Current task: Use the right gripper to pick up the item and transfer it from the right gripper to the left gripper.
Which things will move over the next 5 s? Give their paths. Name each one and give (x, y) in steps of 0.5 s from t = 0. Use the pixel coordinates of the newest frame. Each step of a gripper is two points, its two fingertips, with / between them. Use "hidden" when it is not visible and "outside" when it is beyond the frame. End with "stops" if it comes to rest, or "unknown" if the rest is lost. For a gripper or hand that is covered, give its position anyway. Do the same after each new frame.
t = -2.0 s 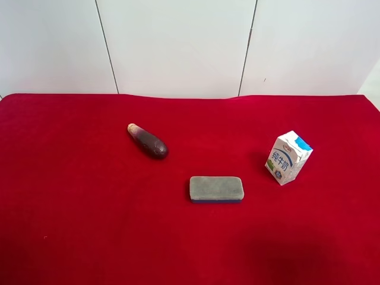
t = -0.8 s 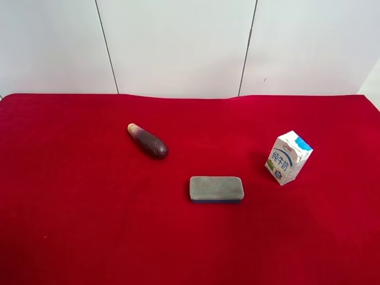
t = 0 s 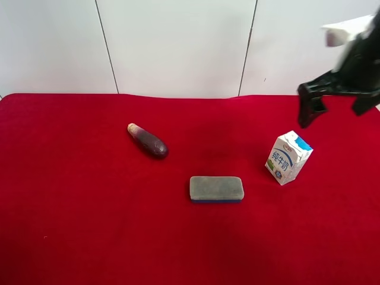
white and blue milk carton: (289, 158) (289, 158) (289, 158) (291, 157) (294, 141) (293, 125) (262, 124) (220, 130) (193, 134) (171, 144) (149, 154)
right gripper: (303, 126)/(357, 114) (282, 152)/(328, 139) (278, 155)/(317, 143) (287, 153)/(302, 146) (291, 137)/(306, 130) (290, 119)/(304, 112) (262, 118)/(271, 109) (221, 125)/(227, 114) (197, 130)/(201, 116) (176, 141)/(178, 124) (155, 153)/(157, 131)

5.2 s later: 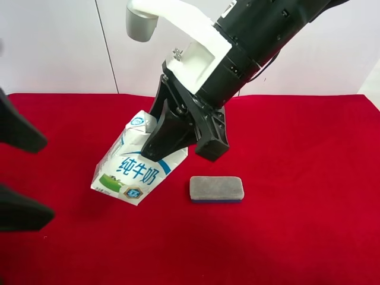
white and blue milk carton: (139, 157) (132, 150) (127, 143) (123, 138) (120, 136) (120, 138) (119, 142) stops
left gripper: (52, 216)/(45, 144) (88, 210)/(78, 145) (117, 201)/(101, 133) (132, 185)/(113, 124) (132, 168)/(117, 128) (131, 162)/(119, 137) (129, 166)/(118, 141) stops
right gripper: (145, 156)/(148, 132) (141, 149)/(144, 124) (136, 142)/(140, 116) (132, 136)/(136, 111) (129, 134)/(134, 109) (128, 136)/(132, 111) (115, 144)/(130, 97) (161, 153)/(168, 85) (246, 163)/(241, 83) (355, 182)/(358, 94) outside

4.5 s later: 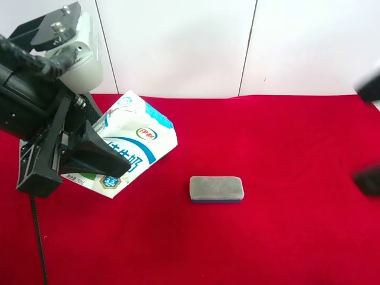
white and blue milk carton: (119, 144) (119, 144) (119, 144) (120, 143) (126, 139) (126, 147) (107, 165) (96, 171) (99, 176) stops
left gripper: (129, 167)/(118, 142) (129, 167)/(118, 142) (129, 167)/(118, 142) (130, 166)/(118, 141) (134, 161)/(122, 137) (132, 162)/(119, 144) (112, 173)/(101, 161) (101, 177)/(86, 161) (100, 176)/(77, 152) (37, 140)/(17, 101) outside

